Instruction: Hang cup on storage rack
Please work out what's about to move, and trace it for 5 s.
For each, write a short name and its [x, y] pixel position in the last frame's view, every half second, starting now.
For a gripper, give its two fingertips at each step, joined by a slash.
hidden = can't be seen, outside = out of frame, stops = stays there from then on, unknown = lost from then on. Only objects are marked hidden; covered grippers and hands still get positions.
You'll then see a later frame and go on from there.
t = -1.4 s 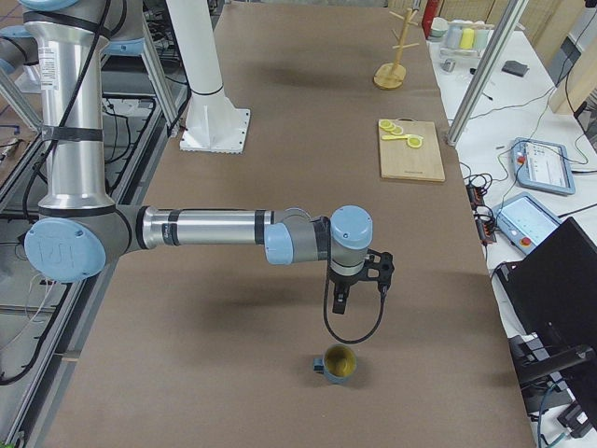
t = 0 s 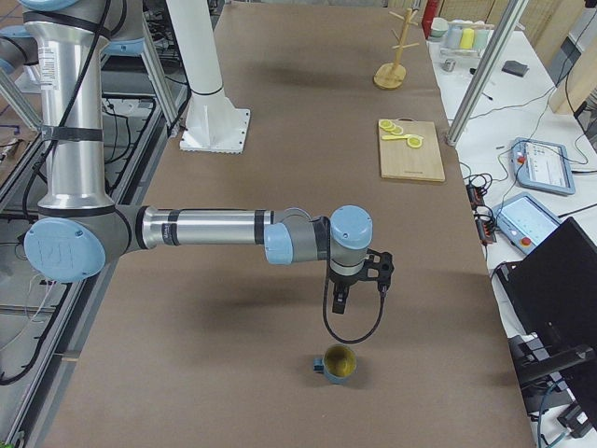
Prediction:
robot's right gripper: [344, 275]/[339, 307] [344, 275]/[340, 306] [348, 273]/[344, 304] [346, 275]/[343, 306] [342, 290]/[342, 324] [330, 327]/[331, 363] [331, 348]/[333, 386] [338, 357]/[340, 395] [335, 360]/[337, 398] [335, 363]/[336, 401] [339, 364]/[339, 401]

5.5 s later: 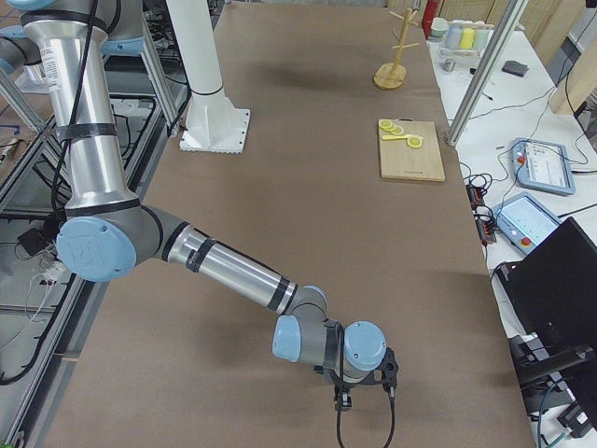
blue cup with yellow interior: [338, 364] [339, 363] [348, 346] [372, 293] [391, 242] [374, 197] [358, 153] [349, 132] [345, 126] [343, 125] [340, 127]
robot's right gripper: [338, 364]/[338, 399] [337, 375]/[337, 384] [349, 365]/[349, 367] [377, 333]/[377, 335] [393, 252]/[393, 253] [380, 179]/[379, 180] [354, 146]/[354, 147] [342, 129]/[341, 130] [340, 126]/[339, 127] [337, 125]/[337, 126] [334, 125]/[332, 126]

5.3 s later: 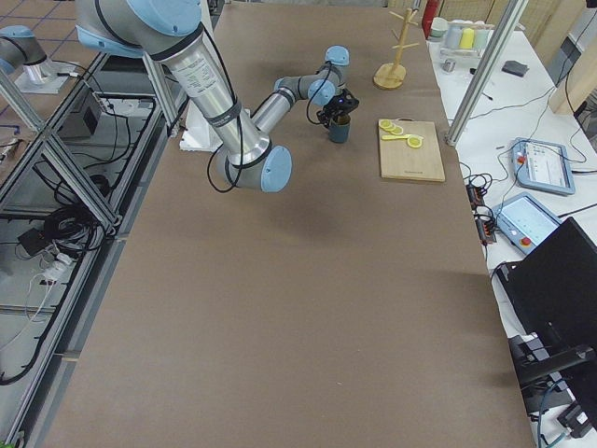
robot's left gripper: outside outside outside outside/[350, 0] [361, 29]/[350, 35] [351, 63]/[341, 70] [332, 91]/[320, 98] [322, 108]/[309, 115] [328, 114]/[316, 122] [332, 113]/[320, 121] [331, 118]/[324, 124]
robot's right gripper: [334, 123]/[327, 128] [343, 106]/[327, 117] [350, 105]/[334, 119] [360, 132]/[345, 148] [368, 164]/[354, 181] [377, 183]/[364, 201] [378, 185]/[365, 203] [378, 183]/[365, 202] stops

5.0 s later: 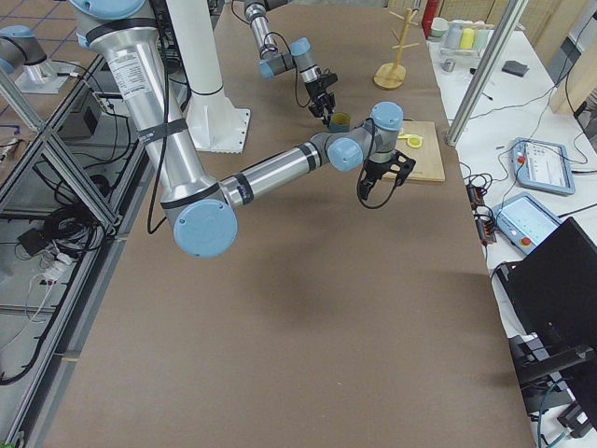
blue cup with yellow interior: [339, 128] [339, 127] [359, 102] [381, 73] [401, 52] [415, 43] [430, 34] [430, 31] [428, 29] [426, 26] [422, 27]
robot's left gripper: [331, 118]/[324, 124] [330, 121]/[326, 124] [340, 109]/[338, 111] [366, 69]/[365, 70] [385, 52]/[386, 52] [407, 44]/[409, 43] [417, 38]/[419, 35] [417, 33]/[420, 29] [416, 26]/[419, 22] [415, 25]/[418, 20] [411, 26]/[413, 21]
robot's right gripper: [377, 180]/[364, 198] [377, 179]/[364, 198] [378, 177]/[365, 196] [380, 171]/[367, 191] [380, 171]/[367, 190] [380, 170]/[367, 189] [380, 166]/[367, 186] [380, 164]/[367, 184] stops

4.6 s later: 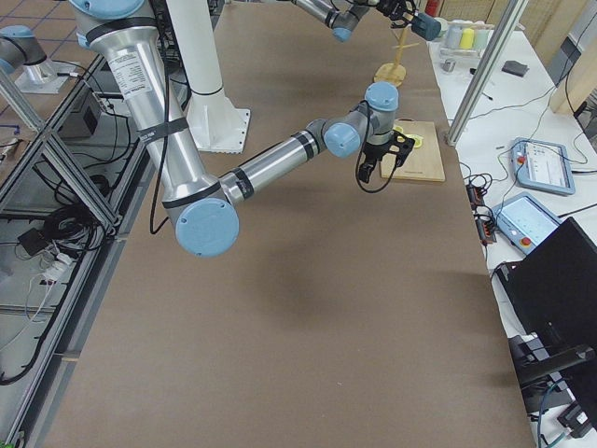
blue cup with yellow interior: [425, 26] [422, 28] [418, 29] [413, 30] stops
robot's left gripper: [414, 25]/[417, 20] [410, 26]/[413, 21] [408, 26]/[411, 22] [405, 26]/[408, 22] [400, 27]/[403, 23] [399, 28]/[402, 23] [394, 32]/[405, 14] [390, 17]/outside outside outside outside
robot's right gripper: [378, 161]/[366, 181] [377, 161]/[365, 181] [376, 161]/[365, 181] [375, 161]/[363, 181] [374, 162]/[363, 182] [374, 163]/[362, 183] [374, 163]/[362, 182] [373, 162]/[362, 182] [373, 166]/[362, 186] [378, 179]/[369, 201] [378, 215]/[374, 240]

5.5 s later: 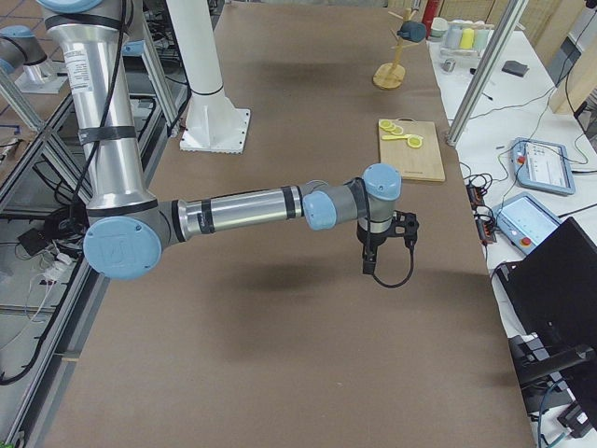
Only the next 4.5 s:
robot's left gripper: outside outside outside/[342, 4] [333, 4]/[331, 13] [335, 6]/[334, 13] [335, 2]/[335, 8] outside stops
robot's right gripper: [366, 248]/[365, 276] [351, 273]/[350, 304] [342, 285]/[339, 317] [339, 289]/[334, 322] [342, 289]/[337, 321] [343, 287]/[338, 320] [343, 287]/[337, 320] [343, 288]/[338, 321] [345, 288]/[341, 321] [347, 280]/[345, 312]

